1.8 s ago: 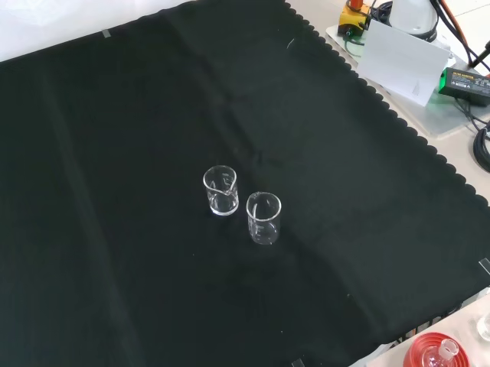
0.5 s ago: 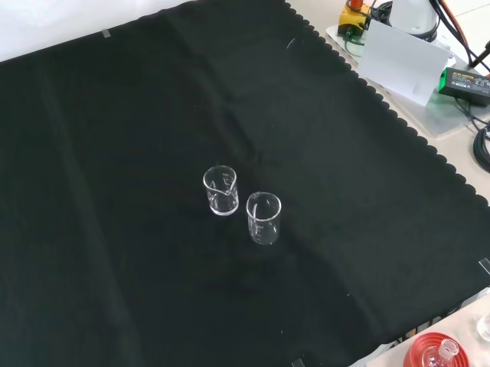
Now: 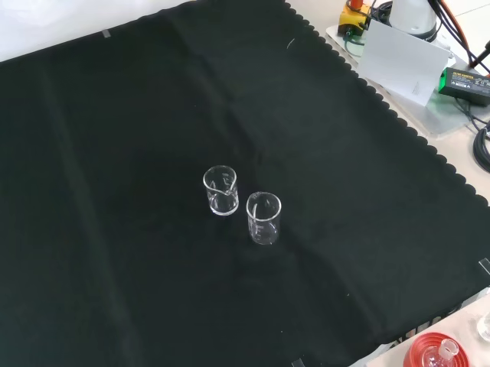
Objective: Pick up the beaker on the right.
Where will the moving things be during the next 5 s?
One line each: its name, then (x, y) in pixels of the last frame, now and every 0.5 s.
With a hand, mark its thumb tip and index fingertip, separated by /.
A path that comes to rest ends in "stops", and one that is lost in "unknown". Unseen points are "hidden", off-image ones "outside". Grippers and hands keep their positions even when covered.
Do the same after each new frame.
white and black robot hand: outside outside outside (219, 44)/(176, 46) (226, 73)/(176, 74) (227, 103)/(172, 105) (223, 127)/(164, 133) (226, 134)/(168, 144) (237, 143)/(177, 156) (241, 153)/(180, 166) (242, 161)/(181, 174)

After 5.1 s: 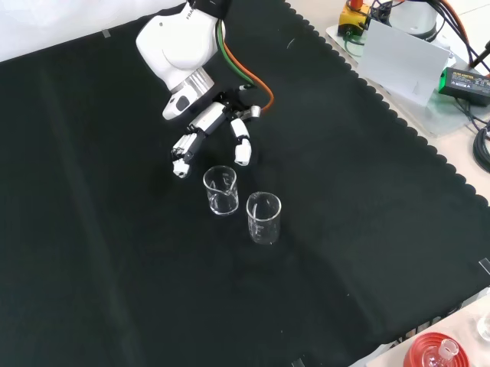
white and black robot hand: (242, 163)/(181, 175) (244, 169)/(183, 181) (246, 175)/(187, 189) (249, 182)/(190, 197) (249, 184)/(193, 199) (249, 186)/(195, 201) (249, 188)/(199, 202) (249, 190)/(205, 202) (247, 191)/(205, 201) (245, 191)/(202, 201) (248, 194)/(205, 205)

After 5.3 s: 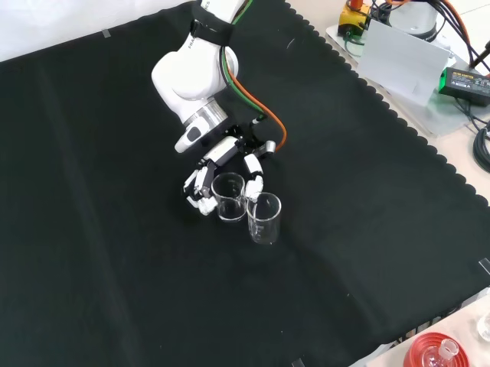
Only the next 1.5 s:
clear glass beaker: (230, 197) (229, 182) (220, 163) (221, 150)
white and black robot hand: (251, 198)/(211, 209) (250, 188)/(213, 195) (242, 170)/(203, 175) (244, 157)/(204, 163)

